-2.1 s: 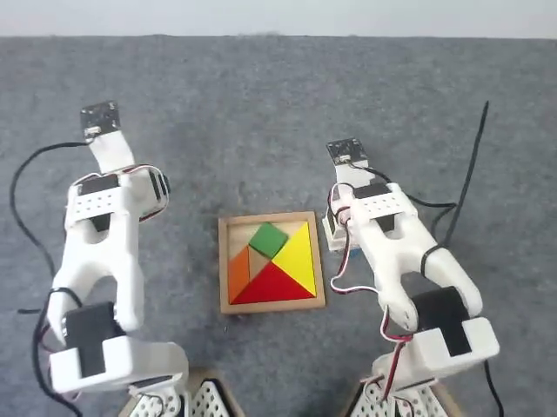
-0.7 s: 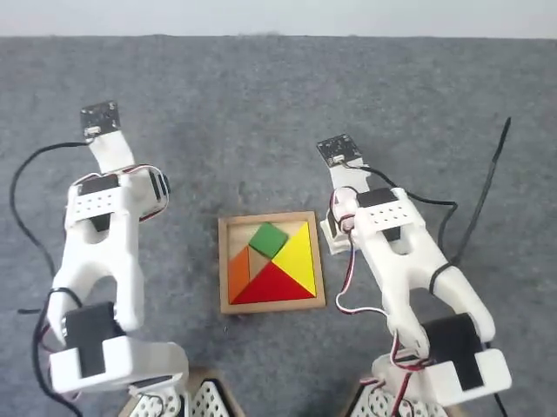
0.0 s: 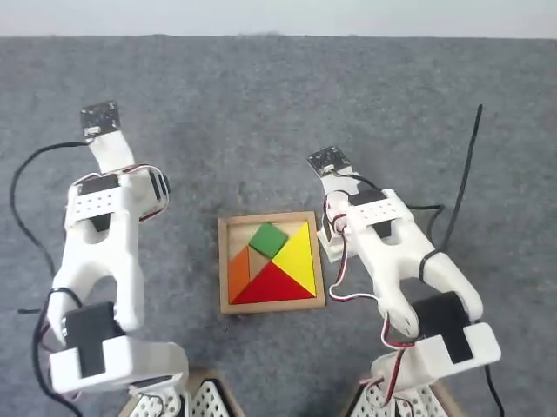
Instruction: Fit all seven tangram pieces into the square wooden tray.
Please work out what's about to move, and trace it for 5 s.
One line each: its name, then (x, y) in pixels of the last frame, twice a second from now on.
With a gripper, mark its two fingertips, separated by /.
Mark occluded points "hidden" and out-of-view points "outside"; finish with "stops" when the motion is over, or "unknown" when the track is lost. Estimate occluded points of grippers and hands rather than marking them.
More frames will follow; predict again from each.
right gripper: (362, 243)/(347, 250) (361, 241)/(348, 250) (360, 238)/(347, 247) (351, 237)/(339, 246) (332, 238)/(321, 249) (312, 234)/(299, 243) (294, 238)/(278, 242) (286, 236)/(270, 241) (290, 243)/(278, 252) (290, 246)/(278, 256) (301, 234)/(287, 244)

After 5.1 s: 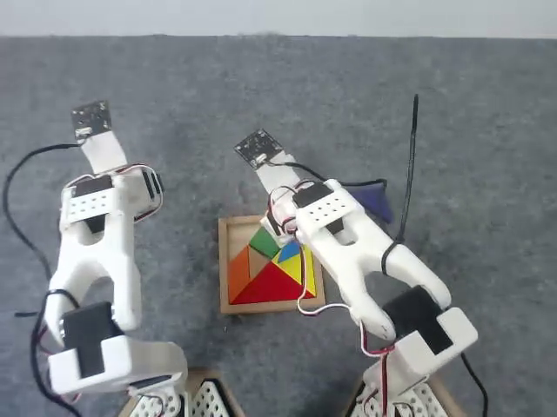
small blue triangle: (290, 251) (289, 251) (288, 250) (288, 250) hidden hidden (286, 227) stops
right gripper: (304, 231)/(290, 242) (307, 245)/(294, 256) (311, 258)/(299, 270) (311, 262)/(299, 273) (305, 250)/(292, 261) (299, 239)/(287, 249) (309, 228)/(294, 239) (333, 218)/(317, 229) (362, 209)/(343, 219) (381, 200)/(361, 212) (382, 195)/(365, 211)

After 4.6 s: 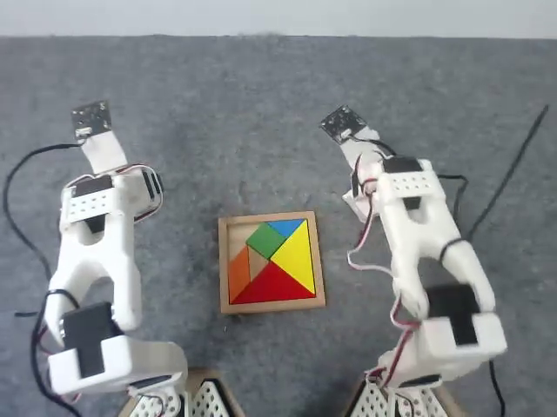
purple triangle: hidden (373, 202) (373, 202) (372, 202) hidden hidden hidden hidden (241, 237) stops
left gripper: (115, 224)/(138, 217) (115, 224)/(138, 217) (115, 224)/(138, 217) (107, 224)/(129, 217) (86, 225)/(108, 215) (66, 226)/(86, 214) (50, 222)/(69, 209) (48, 222)/(67, 209) (49, 222)/(68, 208) (55, 215)/(77, 202) (110, 196)/(153, 179)
right gripper: (384, 198)/(365, 211) (382, 194)/(366, 211) (380, 193)/(367, 210) (366, 196)/(356, 213) (335, 205)/(329, 222) (304, 213)/(301, 231) (261, 221)/(266, 238) (246, 226)/(257, 240) (247, 222)/(258, 239) (272, 208)/(271, 231) (354, 208)/(336, 227)

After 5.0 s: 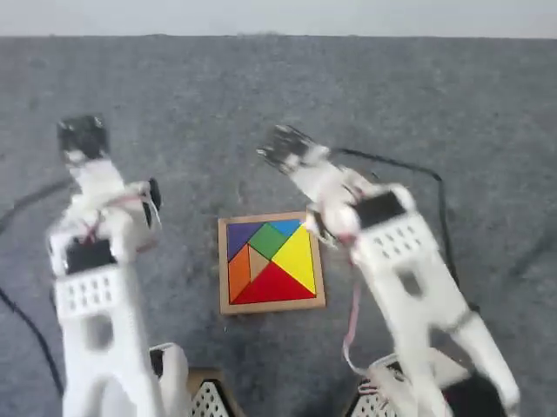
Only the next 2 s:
left gripper: (110, 196)/(153, 179) (126, 228)/(169, 215) (132, 239)/(175, 228) (137, 250)/(179, 244) (141, 261)/(184, 259)
right gripper: (354, 208)/(336, 227) (403, 270)/(383, 283) (418, 288)/(398, 296) stops

